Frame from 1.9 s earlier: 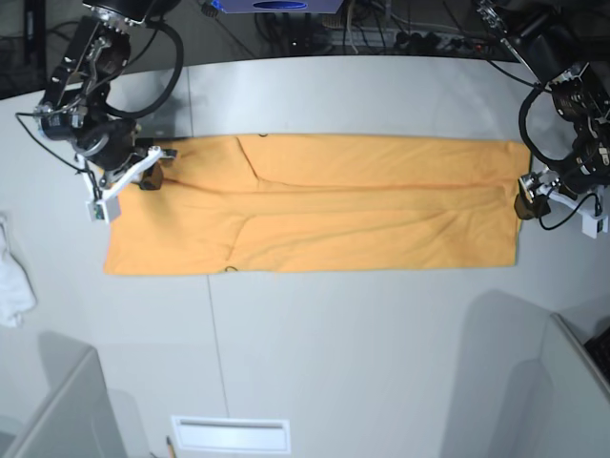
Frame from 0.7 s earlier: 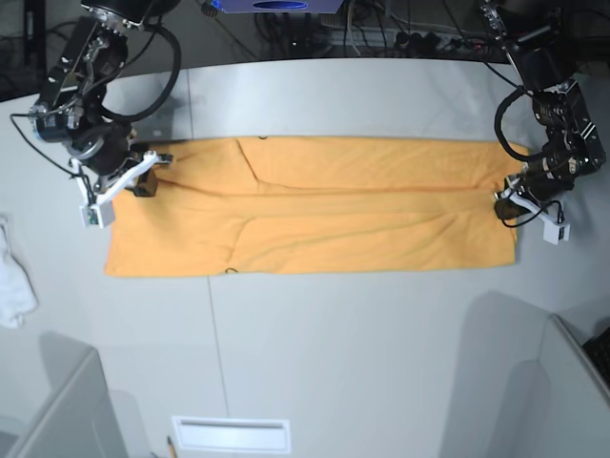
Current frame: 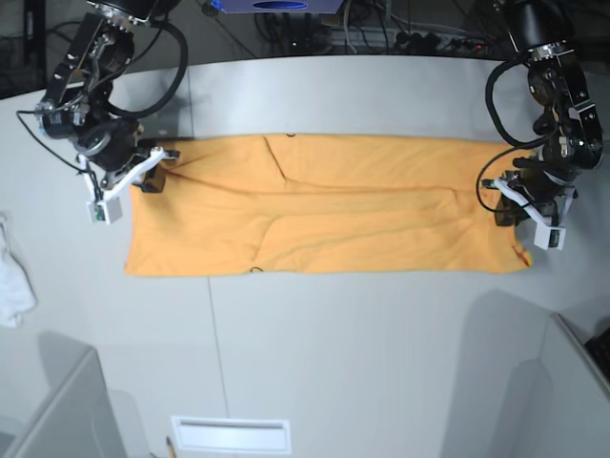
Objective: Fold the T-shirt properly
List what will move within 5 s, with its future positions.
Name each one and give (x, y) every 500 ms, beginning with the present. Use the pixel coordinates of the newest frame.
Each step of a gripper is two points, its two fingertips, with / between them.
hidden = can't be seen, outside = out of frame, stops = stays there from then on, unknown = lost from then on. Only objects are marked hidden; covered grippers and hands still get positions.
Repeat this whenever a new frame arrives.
orange T-shirt: (324, 204) (299, 205) (283, 204) (279, 204) (275, 204) stops
robot's left gripper: (502, 223)/(499, 223) (425, 225)/(421, 224) (357, 224)/(353, 223) (338, 229)/(334, 228) (316, 224)/(312, 223) (310, 223)/(306, 222) (306, 226)/(281, 222) (261, 212)/(223, 201) (378, 214)/(377, 214) (395, 175)/(395, 175) (509, 179)/(509, 179)
robot's right gripper: (156, 195)/(156, 195) (155, 195)/(155, 195) (156, 187)/(156, 187) (156, 190)/(156, 190) (156, 194)/(156, 194) (156, 194)/(155, 194) (156, 194)/(156, 194) (156, 192)/(156, 192) (154, 203)/(153, 203) (129, 215)/(129, 215) (131, 231)/(118, 219)

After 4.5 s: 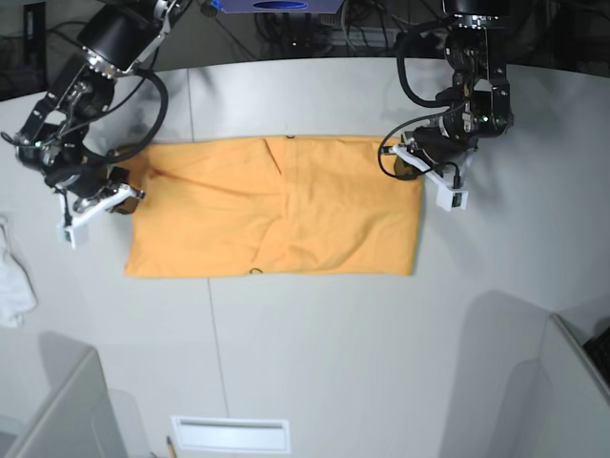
orange T-shirt: (274, 206) (274, 206) (274, 206) (274, 206) (272, 207) (262, 214) (278, 220) (297, 218) (310, 215) (316, 214) (329, 215)
robot's left gripper: (395, 175)/(395, 175) (509, 179)/(509, 179) (583, 147)/(583, 147) (580, 146)/(580, 146) (512, 176)/(511, 176) (423, 198)/(423, 198) (414, 212)/(414, 212) (421, 208)/(421, 208) (401, 231)/(400, 231) (413, 226)/(413, 226) (427, 217)/(427, 217)
robot's right gripper: (129, 215)/(129, 215) (131, 231)/(118, 219) (134, 230)/(120, 215) (173, 215)/(157, 203) (167, 213)/(165, 212) (148, 238)/(145, 237) (183, 271)/(180, 271) (233, 265)/(230, 265) (288, 255)/(285, 256) (329, 233)/(325, 235) (354, 225)/(352, 228)

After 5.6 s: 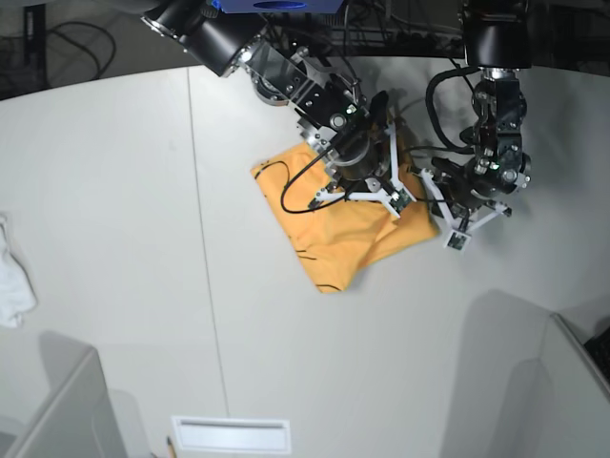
robot's left gripper: (434, 209)/(434, 209) (553, 169)/(553, 169) (595, 155)/(595, 155) (595, 158)/(595, 158) (595, 158)/(595, 158) (595, 158)/(595, 158) (595, 156)/(595, 156) (596, 156)/(596, 156) (597, 158)/(596, 158) (585, 159)/(585, 159) (575, 156)/(575, 156)
robot's right gripper: (378, 192)/(375, 194) (414, 196)/(383, 220) (304, 241)/(304, 241) (310, 192)/(310, 192) (358, 211)/(358, 211) (420, 256)/(420, 256) (398, 242)/(398, 242) (362, 207)/(361, 207) (406, 221)/(406, 221) (448, 261)/(447, 261) (347, 204)/(347, 204)

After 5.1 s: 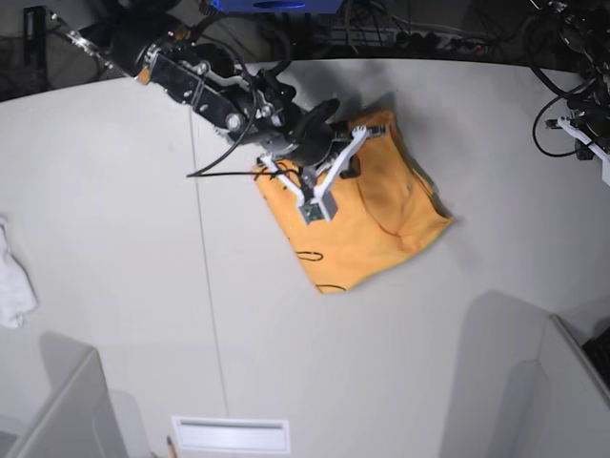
orange T-shirt: (353, 200) (353, 200) (353, 200) (352, 200) (347, 199) (332, 192) (323, 173) (320, 162) (305, 162) (291, 162) (290, 165)
robot's left gripper: (577, 156)/(577, 156) (477, 156)/(476, 156) (438, 163)/(413, 173) (415, 186)/(399, 214) (399, 188)/(391, 194) (379, 191)/(376, 191) (362, 196)/(359, 193) (335, 208)/(335, 204) (295, 201)/(296, 197) (290, 199)/(291, 195) (287, 207)/(288, 203)
robot's right gripper: (353, 183)/(353, 183) (301, 175)/(286, 175) (270, 161)/(256, 161) (271, 163)/(256, 163) (259, 171)/(244, 170) (232, 178)/(218, 175) (164, 181)/(154, 172) (143, 146)/(133, 136) stops

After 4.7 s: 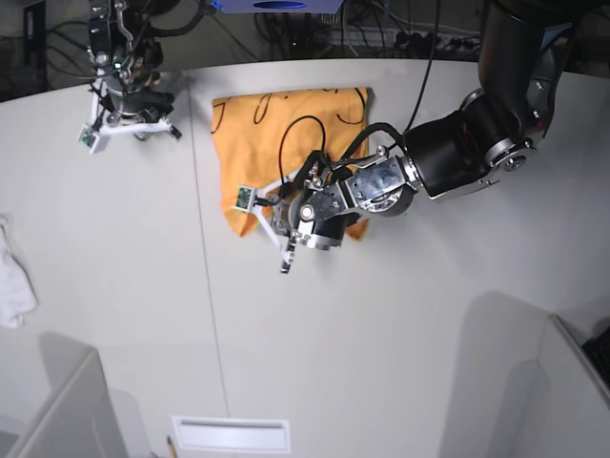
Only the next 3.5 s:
robot's left gripper: (289, 202)/(291, 198) (284, 220)/(287, 206) (251, 321)/(243, 263) (415, 264)/(414, 263) (418, 131)/(417, 130) (432, 43)/(432, 43) outside outside
robot's right gripper: (141, 143)/(131, 133) (142, 144)/(133, 134) (143, 148)/(134, 139) (134, 175)/(134, 174) (66, 122)/(66, 122) (129, 11)/(129, 11) outside (186, 20)/(186, 20)

